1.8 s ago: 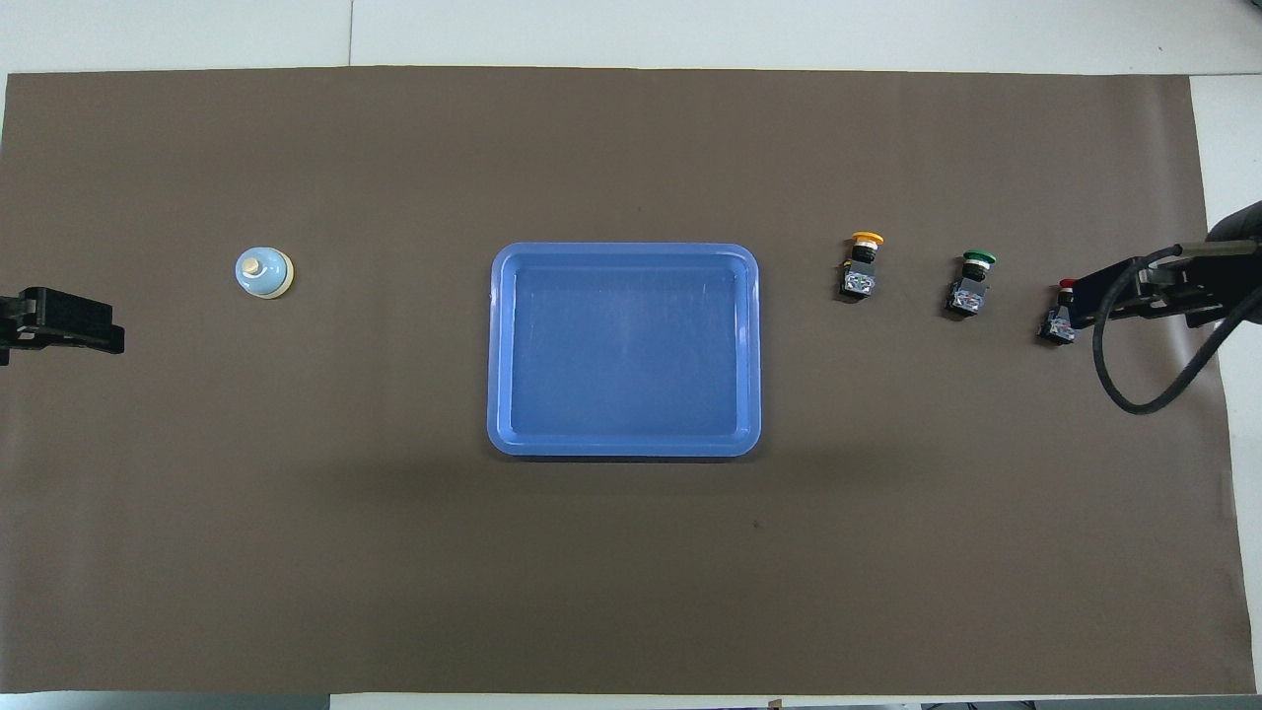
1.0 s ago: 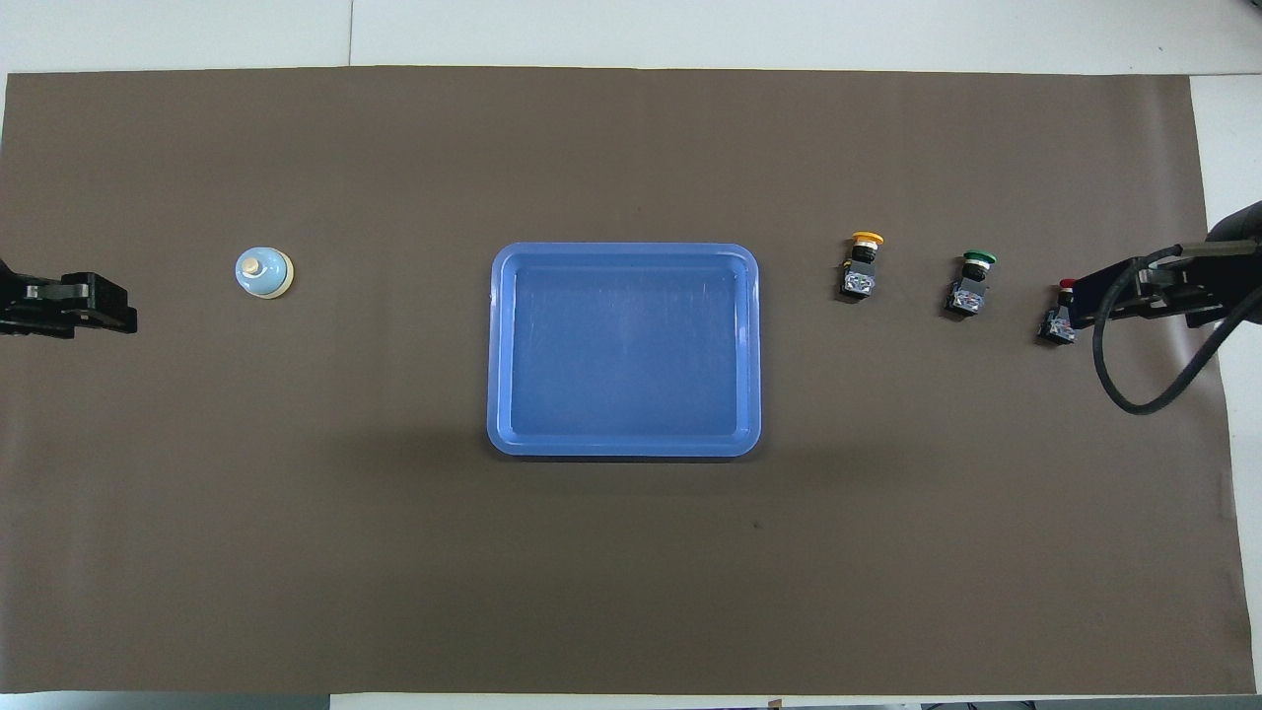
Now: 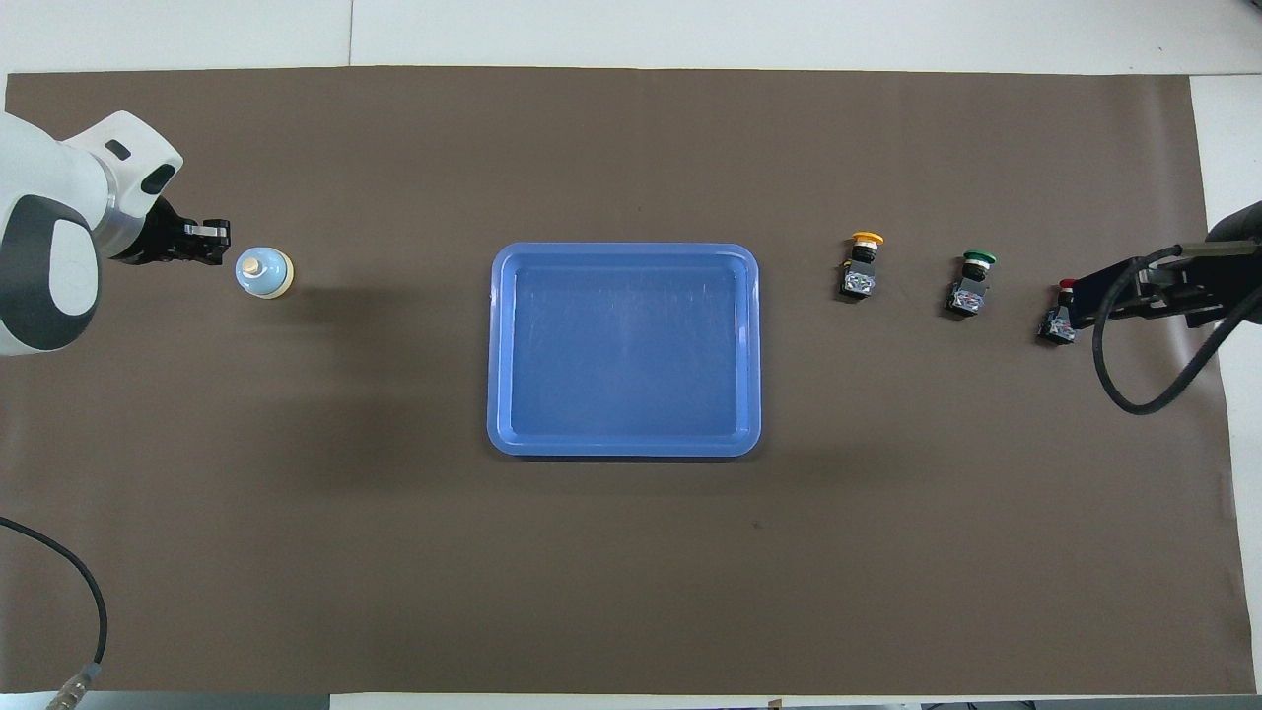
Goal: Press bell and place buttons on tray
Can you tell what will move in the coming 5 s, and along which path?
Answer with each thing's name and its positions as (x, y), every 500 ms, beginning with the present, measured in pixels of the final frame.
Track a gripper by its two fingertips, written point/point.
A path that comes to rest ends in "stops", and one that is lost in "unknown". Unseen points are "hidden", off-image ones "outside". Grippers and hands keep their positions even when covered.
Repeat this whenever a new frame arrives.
robot's left gripper: (216, 252)/(215, 252) (226, 250)/(225, 250) (239, 258)/(239, 258) (199, 252)/(167, 256) (119, 299)/(10, 309) (109, 342)/outside (121, 354)/(10, 364) stops

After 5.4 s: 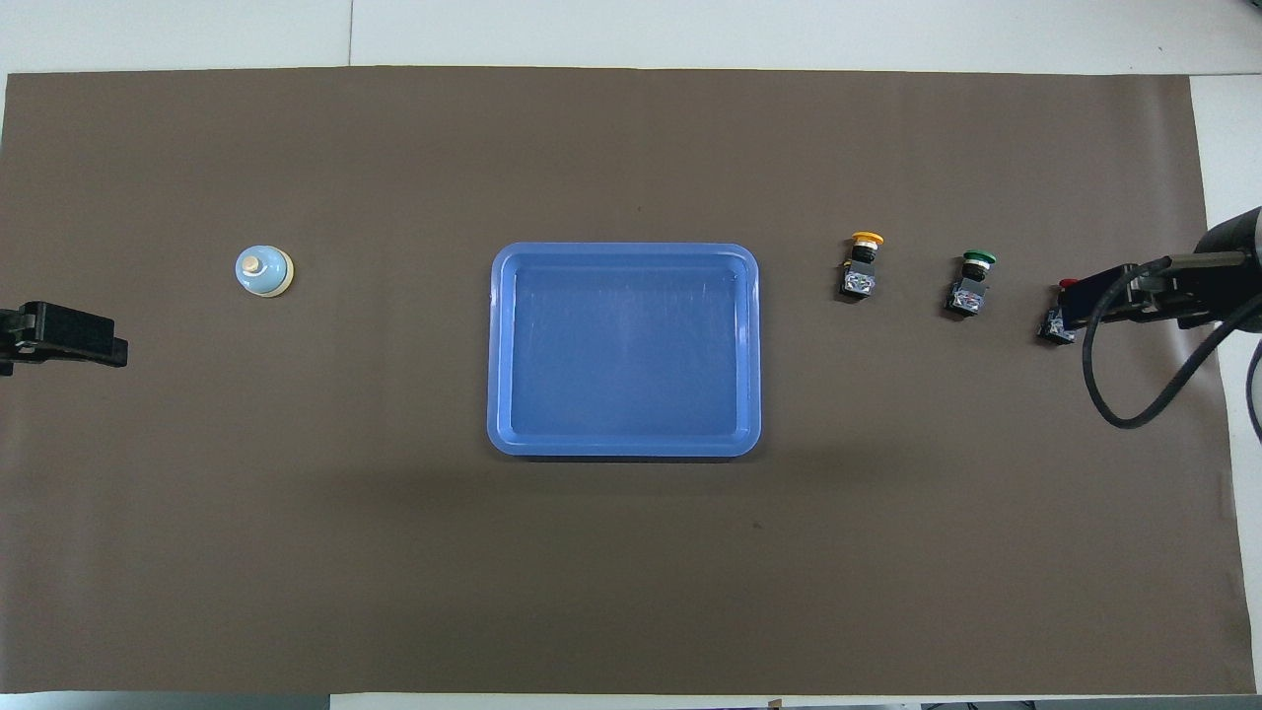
yellow push button: (862, 266) (862, 266) (862, 266) (862, 266) (862, 266) (862, 266) (860, 266) (831, 244) (753, 245) (706, 305) (700, 329)
robot's right gripper: (1179, 315)/(1071, 316) (1146, 317)/(1045, 318) (1057, 287)/(970, 284) (948, 273)/(874, 267) (899, 256)/(831, 250) (887, 253)/(828, 247) (863, 254)/(840, 252) (875, 227)/(849, 224) (760, 260)/(733, 255) (714, 306)/(691, 301) (714, 321)/(690, 314)

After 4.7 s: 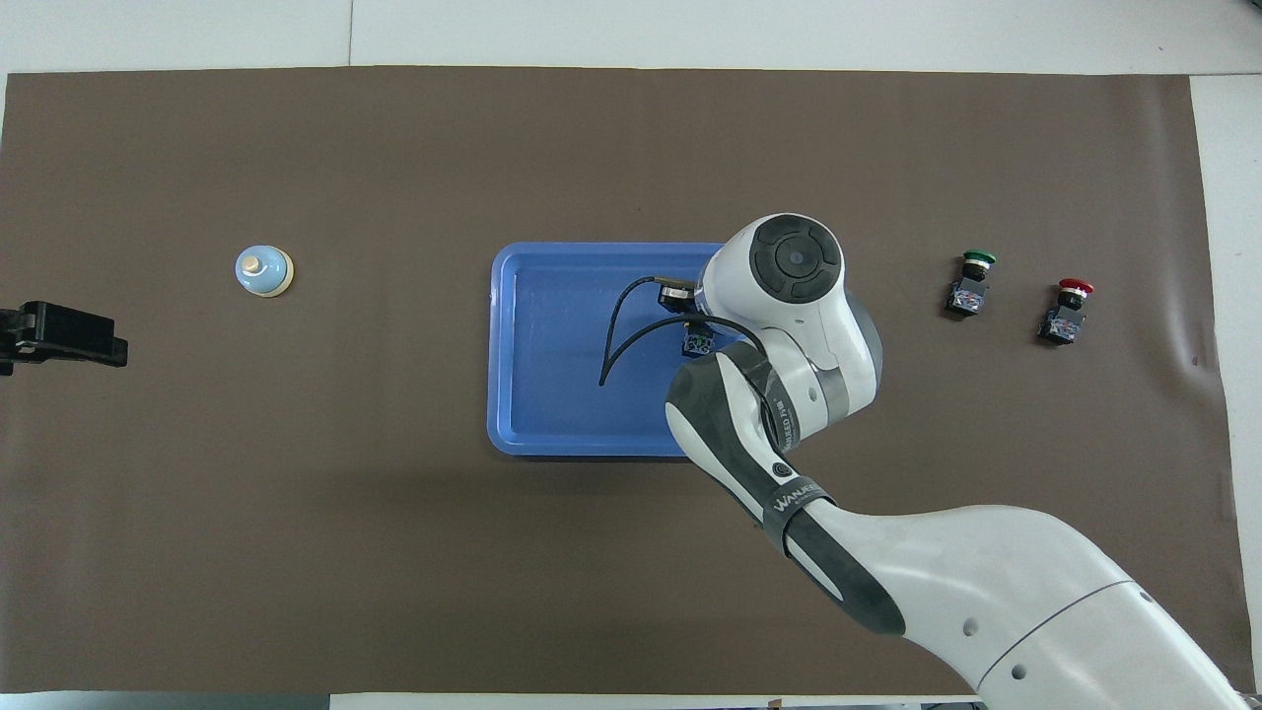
green push button: (970, 284) (970, 284) hidden (970, 284) (970, 284) (970, 284) (967, 284) (919, 255) (747, 283) hidden hidden
robot's right gripper: (713, 319)/(691, 313) (723, 324)/(680, 312) (858, 286)/(782, 256) (1023, 268)/(947, 241) (1011, 295)/(943, 271) (1000, 296)/(941, 276) (977, 292)/(948, 282) (942, 261)/(910, 253) (771, 272)/(736, 264) (656, 334)/(623, 329) (650, 351)/(619, 347)

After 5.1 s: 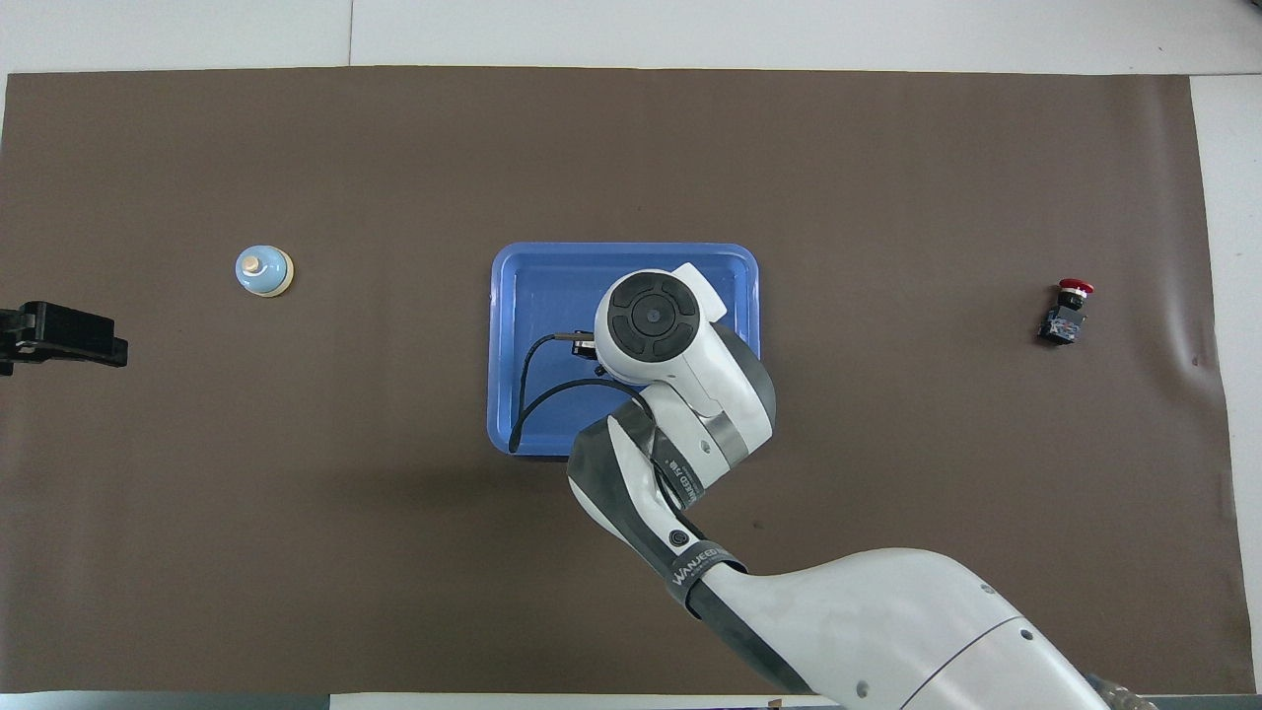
red push button: (1067, 312) (1067, 312) (1067, 312) hidden (1067, 312) (1067, 312) (1067, 312) (1057, 310) (1014, 282) (910, 251) (679, 300)
robot's right gripper: (646, 355)/(615, 352) (654, 364)/(602, 356) (732, 317)/(660, 294) (969, 249)/(892, 221) (1099, 274)/(1023, 253) (1114, 305)/(1044, 281) (1099, 323)/(1033, 298) (1072, 320)/(1042, 309) (1033, 287)/(1001, 278) (868, 258)/(833, 247) (664, 319)/(628, 310)

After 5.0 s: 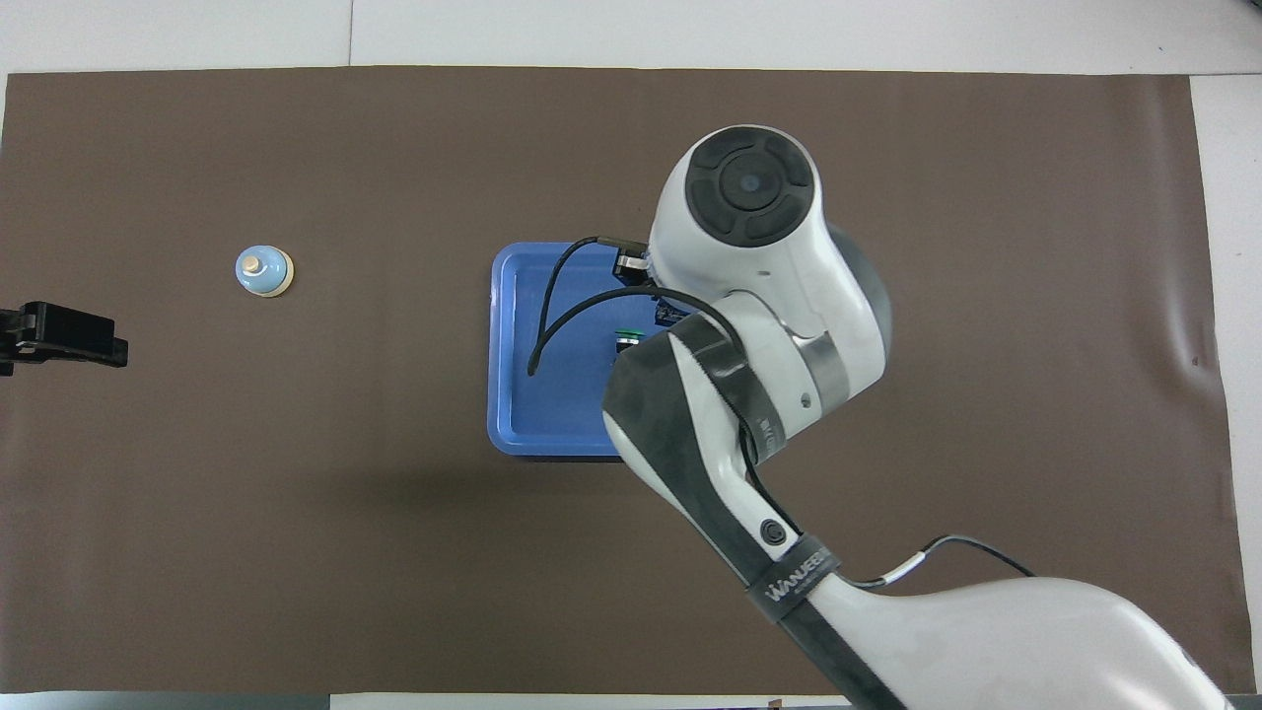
red push button: (672, 302) hidden hidden hidden (558, 371) stops
robot's right gripper: (660, 321)/(625, 313) (580, 359)/(547, 352) (572, 371)/(540, 365) (583, 376)/(537, 368) (627, 344)/(557, 321) (813, 243)/(736, 210) (970, 227)/(884, 212) (1116, 234)/(1019, 227) (1202, 324)/(1095, 317) (1217, 332)/(1108, 328) (1217, 330)/(1109, 331)

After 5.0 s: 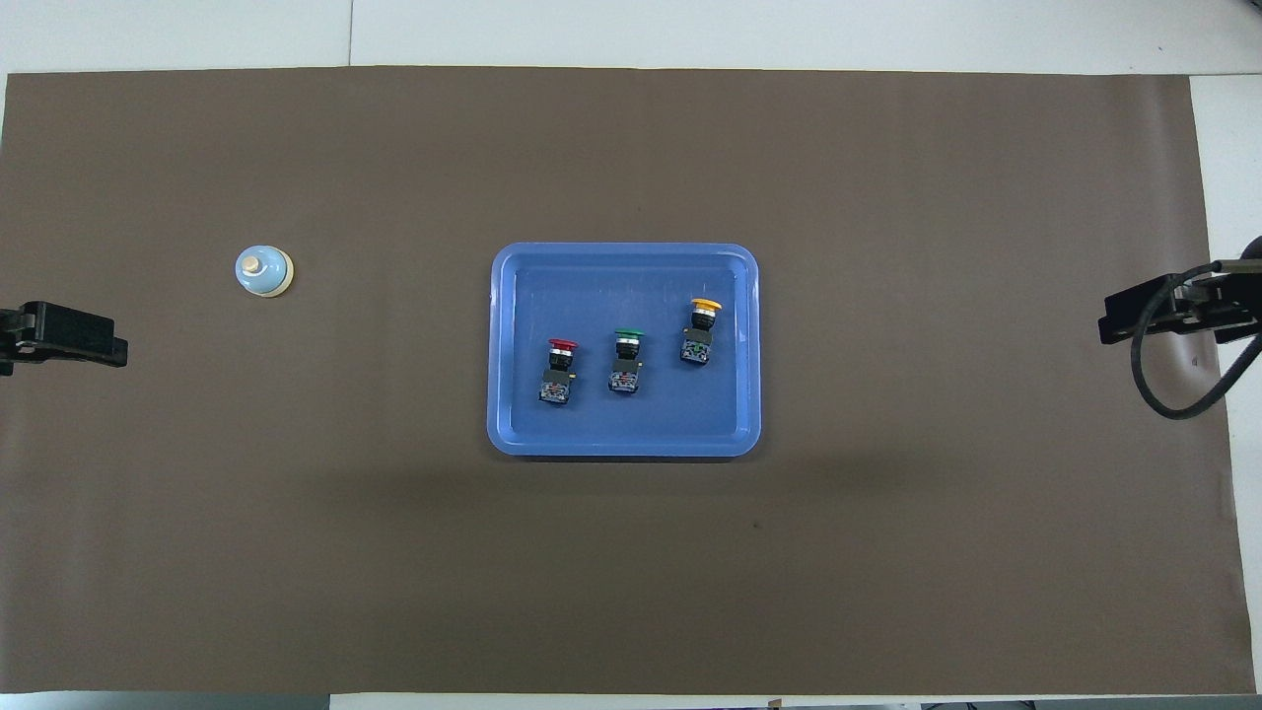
robot's left gripper: (113, 354)/(2, 365) (113, 354)/(2, 365) (113, 354)/(2, 365) (121, 327)/(17, 336) (151, 287)/(144, 288) (201, 252)/(200, 252) (230, 249)/(229, 249) (234, 255)/(233, 255) (205, 252)/(202, 253) (105, 268)/(17, 279) (101, 328)/outside

